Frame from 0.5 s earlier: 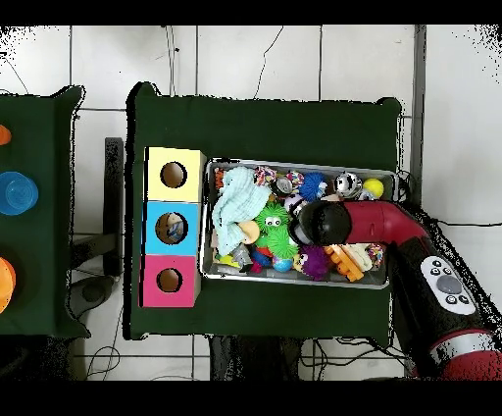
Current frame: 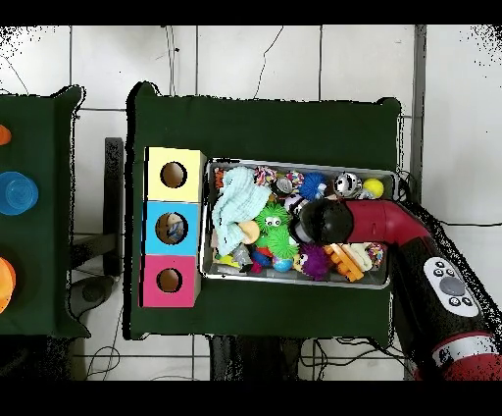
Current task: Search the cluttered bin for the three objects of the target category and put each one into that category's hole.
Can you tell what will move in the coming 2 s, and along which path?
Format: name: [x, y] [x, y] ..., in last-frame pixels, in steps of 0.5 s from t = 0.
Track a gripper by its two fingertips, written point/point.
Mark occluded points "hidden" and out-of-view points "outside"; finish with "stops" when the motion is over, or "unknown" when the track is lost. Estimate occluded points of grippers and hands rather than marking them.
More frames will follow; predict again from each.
gripper: [300, 210]/[310, 220] [302, 199]/[313, 210] [293, 181]/[305, 194] [279, 172]/[292, 183] [266, 175]/[280, 185]

